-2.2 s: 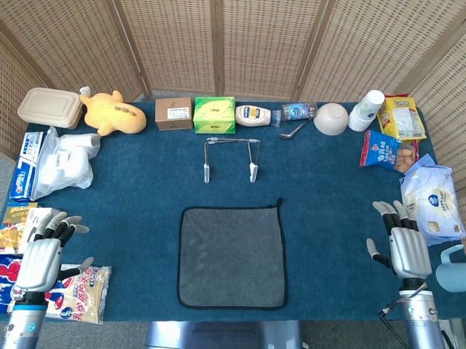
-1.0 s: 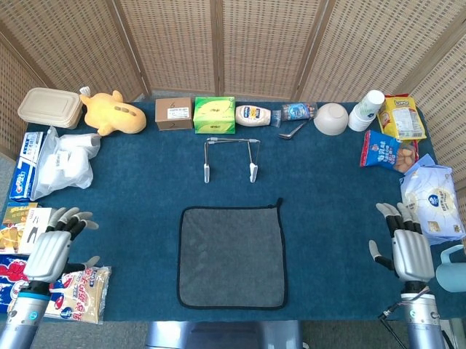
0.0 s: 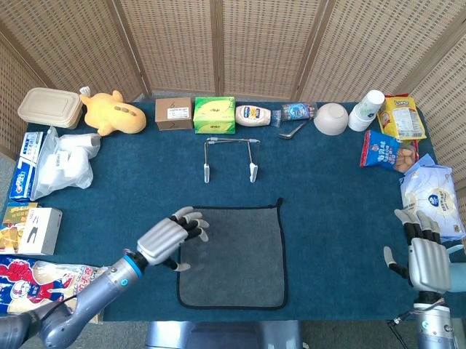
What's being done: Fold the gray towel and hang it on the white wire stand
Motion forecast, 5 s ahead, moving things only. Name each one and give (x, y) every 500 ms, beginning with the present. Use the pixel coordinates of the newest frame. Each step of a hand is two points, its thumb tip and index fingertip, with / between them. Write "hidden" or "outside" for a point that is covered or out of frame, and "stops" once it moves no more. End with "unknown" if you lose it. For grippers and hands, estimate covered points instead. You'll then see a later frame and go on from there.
left robot hand: (189, 266)/(207, 241) (210, 292)/(233, 265) (220, 310)/(246, 280) (224, 313)/(251, 282) (228, 312)/(256, 283) (232, 312)/(259, 284) (233, 310)/(260, 283) (235, 303)/(258, 281) (236, 298)/(257, 280) (235, 306)/(259, 285) (234, 310)/(260, 286)
right robot hand: (386, 246)/(395, 211) (389, 249)/(399, 213) (393, 250)/(403, 215) (395, 250)/(406, 215) (398, 251)/(409, 216) (401, 252)/(412, 217) (403, 252)/(413, 217) (402, 252)/(413, 217) (402, 252)/(413, 217) (404, 253)/(415, 218) (406, 254)/(418, 219)

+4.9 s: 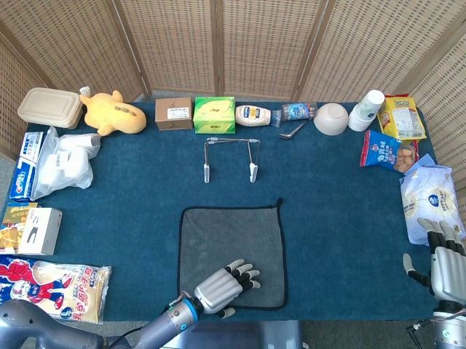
gray towel with blue underside: (232, 257) (232, 257) (232, 257) (232, 255) (232, 254) (232, 254) (232, 251) (232, 246) (232, 240) (232, 235) (232, 233)
left robot hand: (234, 310)/(260, 286) (234, 310)/(260, 286) (236, 304)/(260, 280) (236, 297)/(257, 274) (237, 295)/(246, 284) (234, 292)/(237, 286) (235, 282)/(237, 277) (235, 263)/(236, 258) (234, 242)/(235, 237) (238, 232)/(239, 227) (240, 227)/(242, 222)

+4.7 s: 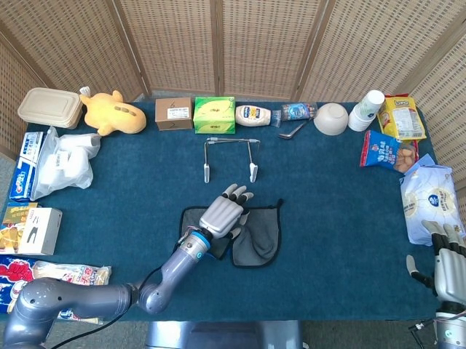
left robot hand: (240, 229)/(241, 225) (240, 225)/(242, 220) (240, 225)/(249, 208) (239, 224)/(254, 194) (238, 223)/(254, 189) (236, 227)/(251, 194) (227, 237)/(240, 208) (208, 251)/(221, 227) (206, 250)/(215, 232) (207, 244)/(207, 237) (208, 242)/(214, 226)
right robot hand: (408, 255)/(422, 222) (408, 256)/(422, 222) (408, 256)/(422, 222) (407, 255)/(419, 220) (405, 254)/(417, 219) (400, 253)/(412, 218) (396, 251)/(407, 217) (394, 252)/(404, 217) (396, 253)/(406, 218) (398, 254)/(409, 219) (398, 253)/(410, 218)

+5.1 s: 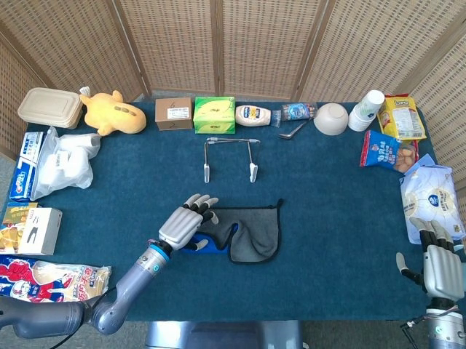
left robot hand: (208, 241)/(216, 222) (209, 244)/(212, 236) (206, 238)/(204, 234) (199, 222)/(196, 219) (197, 219)/(192, 217) (194, 219)/(201, 187) (196, 225)/(205, 185) (177, 237)/(186, 203) (136, 247)/(141, 214) (119, 247)/(122, 214) (117, 249)/(119, 216)
right robot hand: (398, 253)/(410, 218) (402, 254)/(414, 220) (403, 254)/(415, 220) (401, 254)/(414, 219) (401, 254)/(413, 219) (400, 254)/(411, 219) (399, 252)/(411, 217) (377, 243)/(382, 207) (330, 244)/(324, 207) (291, 258)/(275, 222) (269, 264)/(248, 233)

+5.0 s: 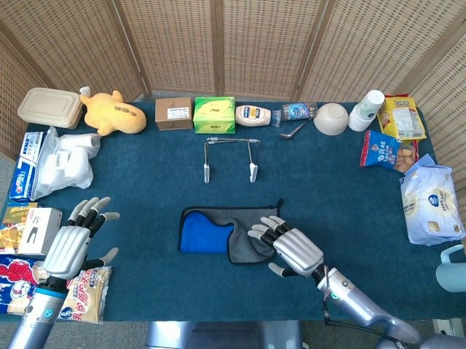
right robot hand: (269, 264)/(248, 233) (264, 268)/(240, 239) (258, 266)/(234, 238) (260, 265)/(236, 238) (260, 265)/(235, 239) (257, 264)/(233, 237) (253, 258)/(228, 229) (245, 259)/(221, 228) (243, 260)/(224, 235) (238, 262)/(224, 245) (234, 262)/(227, 254)

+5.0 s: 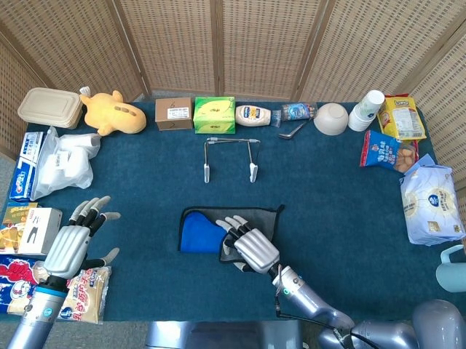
right robot hand: (234, 262)/(227, 254) (243, 256)/(240, 250) (255, 245)/(252, 238) (254, 233)/(253, 228) (255, 223)/(254, 218) (259, 217)/(253, 204) (268, 215)/(257, 194) (272, 230)/(257, 206) (270, 247)/(254, 223) (274, 249)/(259, 228) (285, 248)/(271, 228)

